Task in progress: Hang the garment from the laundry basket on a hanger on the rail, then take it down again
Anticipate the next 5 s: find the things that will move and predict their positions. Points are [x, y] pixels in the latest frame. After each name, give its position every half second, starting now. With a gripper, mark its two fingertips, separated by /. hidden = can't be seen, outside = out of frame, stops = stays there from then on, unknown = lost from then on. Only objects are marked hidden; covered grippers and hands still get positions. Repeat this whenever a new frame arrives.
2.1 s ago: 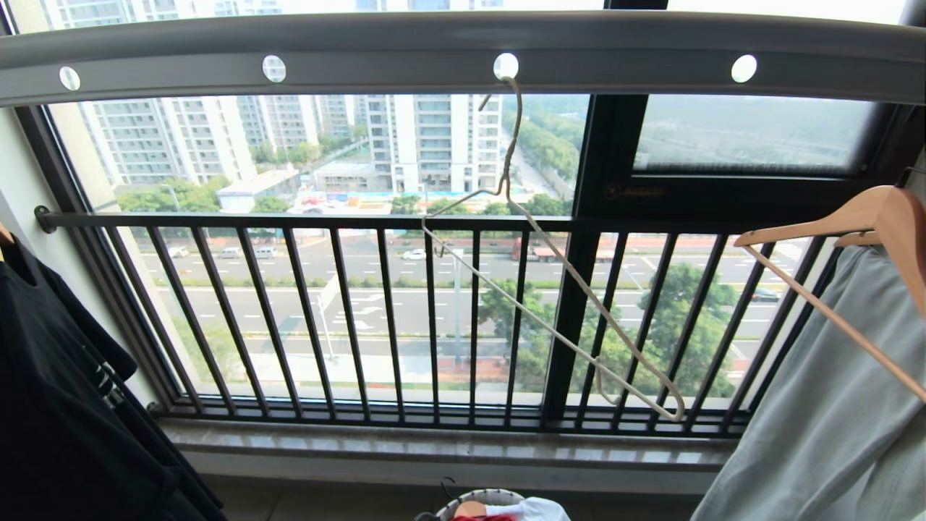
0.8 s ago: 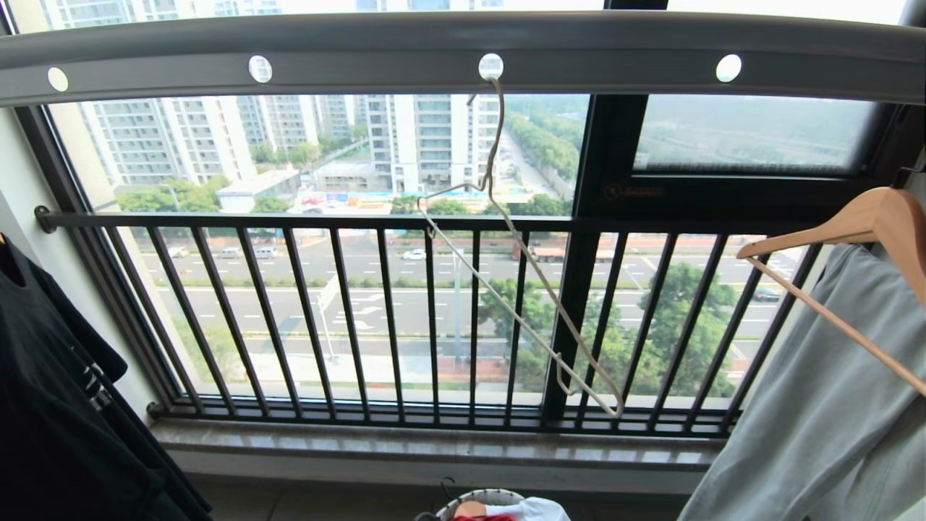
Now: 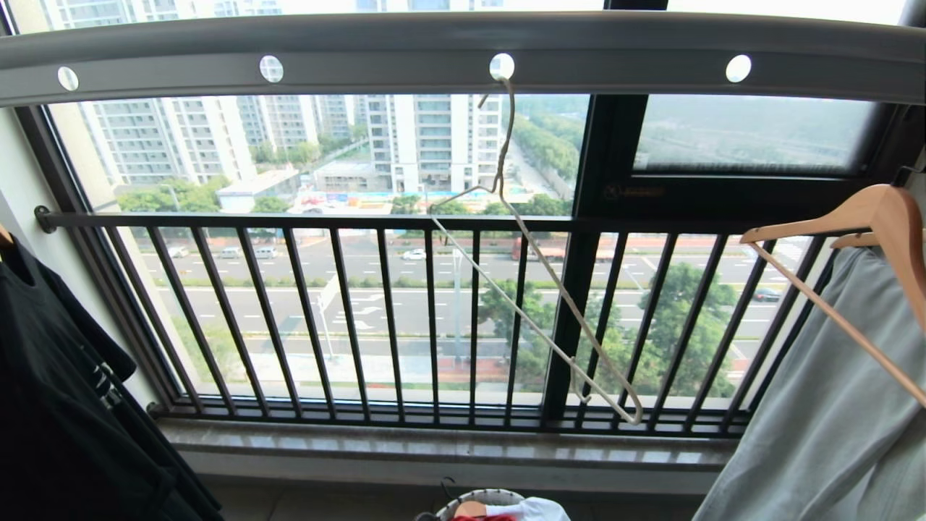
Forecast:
white wire hanger: [524, 269] [524, 269] [521, 270] [508, 269] [511, 275] [515, 274] [519, 275] [518, 274] [514, 274] stops
robot's left gripper: outside outside outside outside outside [255, 275]/[256, 276] [432, 230]/[435, 231] [513, 267]/[532, 271] [490, 251]/[580, 257] [466, 273]/[568, 287] [468, 271]/[572, 281]

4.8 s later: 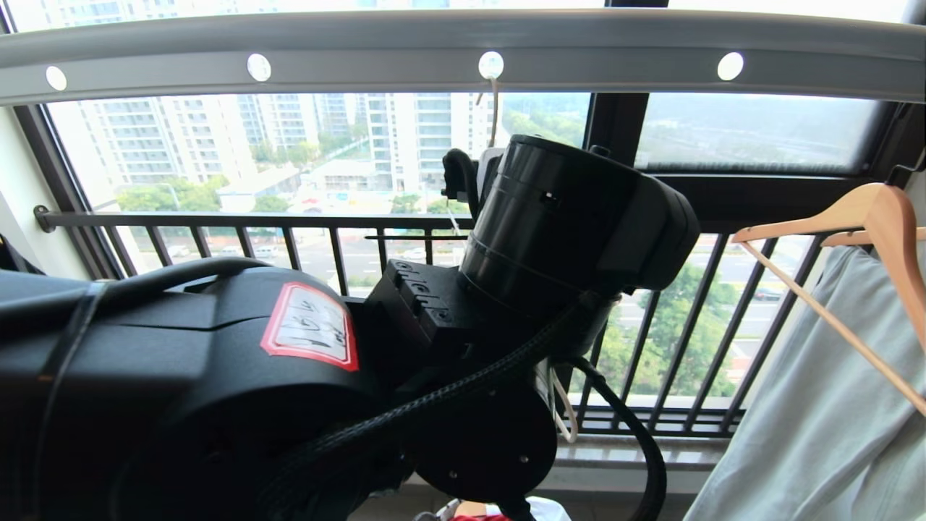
white wire hanger: [505, 275] [514, 272] [516, 272] [511, 271] [502, 270] [505, 269] [502, 262] [495, 254] [491, 248] [489, 242] [498, 255]
robot's left gripper: [469, 270]/[573, 281] [462, 270]/[564, 279] [448, 263]/[550, 272] [447, 263]/[549, 273] [472, 266]/[524, 271] [489, 266]/[496, 267] [486, 262]/[493, 262] [483, 256]/[491, 257] [483, 256]/[491, 257] [483, 251]/[490, 251] [488, 260]/[495, 261]

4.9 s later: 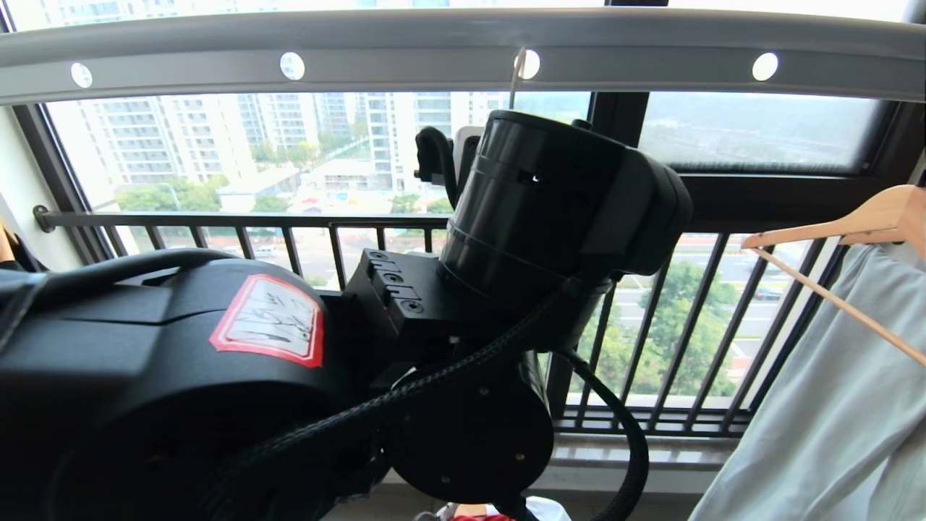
white wire hanger: [499, 256] [496, 251] [468, 260] [437, 269] [398, 313] [371, 365] [343, 407] [296, 334] [287, 311] [281, 309] [275, 307]
robot's left gripper: [487, 258]/[495, 259] [488, 257]/[496, 258] [491, 243]/[500, 244] [410, 228]/[421, 230] [323, 390]/[331, 397] [238, 516]/outside [239, 501]/[243, 513] [203, 433]/[208, 442] [202, 417]/[207, 426] [195, 418]/[200, 427] [186, 418]/[190, 427]

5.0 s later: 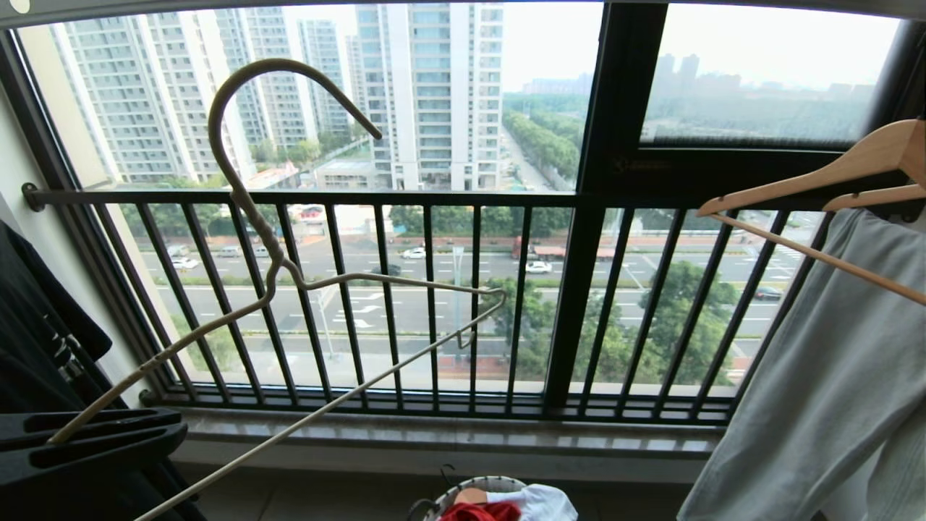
white wire hanger: [275, 307] [268, 306] [272, 312] [279, 320] [282, 322] [286, 327] [294, 333] [302, 338] [308, 328] [318, 317] [327, 327]
red shirt: [480, 514] [478, 511] [476, 506] [478, 498] [481, 488] [484, 476] [486, 467] [486, 466] [486, 466] [486, 464] [486, 458]
robot's left gripper: [186, 418]/[190, 427] [174, 417]/[179, 426] [180, 424]/[185, 433] [186, 429]/[191, 438] [187, 428]/[192, 437] [193, 431]/[198, 440] [203, 435]/[208, 444] [208, 437]/[213, 447] [203, 435]/[208, 444] [230, 419]/[236, 428] [238, 423]/[243, 432]

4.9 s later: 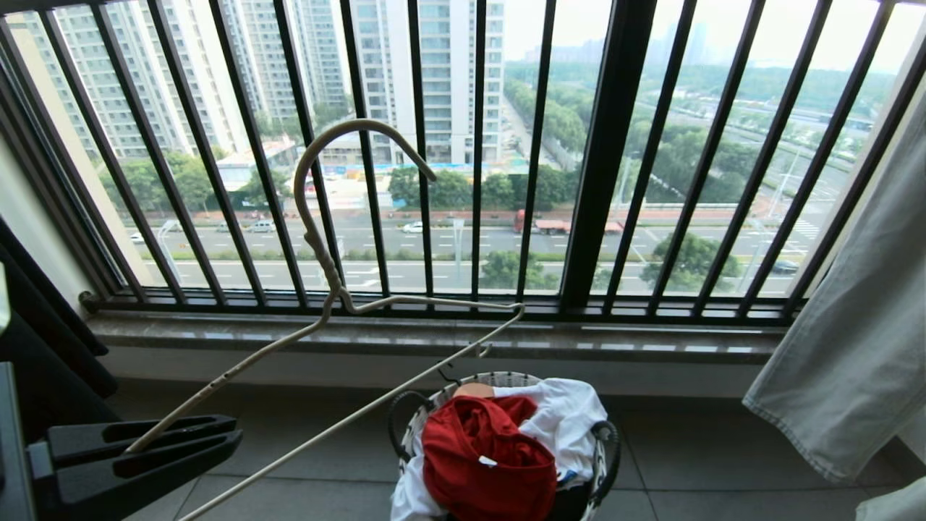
white wire hanger: [327, 327] [324, 324] [321, 321] [319, 319] [324, 326] [321, 310] [315, 296] [306, 283] [294, 269] [272, 249] [254, 231]
red shirt: [486, 459] [488, 450] [489, 442] [491, 434] stops
robot's left gripper: [237, 423]/[242, 432] [232, 423]/[237, 432] [225, 419]/[231, 428] [228, 422]/[233, 431] [232, 427]/[238, 436] [229, 410]/[234, 419] [230, 408]/[235, 417] [222, 400]/[227, 409] [211, 392]/[216, 401] [176, 367]/[181, 375] [173, 348]/[179, 356]
robot's right gripper: outside outside outside outside outside outside outside outside outside outside [864, 437]/[866, 436]

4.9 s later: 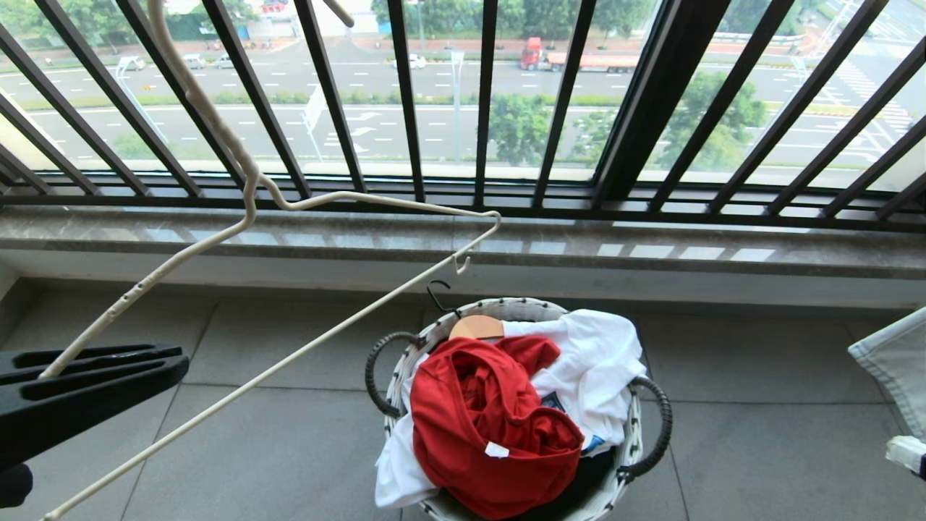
white wire hanger: [253, 232] [256, 229] [260, 226] [263, 225] [268, 228] [257, 220] [242, 208] [234, 201] stops
robot's left gripper: [175, 356]/[180, 365] [159, 305]/[166, 311] [179, 302]/[187, 307] [200, 309]/[207, 314] [201, 311]/[209, 316] [197, 309]/[205, 314] [175, 296]/[182, 301] [164, 289]/[172, 294] [165, 290]/[172, 295] stops
robot's right gripper: [896, 452]/[897, 451] [670, 339]/[671, 338] [587, 381]/[588, 380] [589, 435]/[590, 434] [583, 446]/[584, 445] [548, 405]/[549, 404] [505, 366]/[506, 365] [481, 345]/[482, 344] [458, 357]/[482, 335] [456, 380]/[491, 343] [472, 361]/[475, 357]

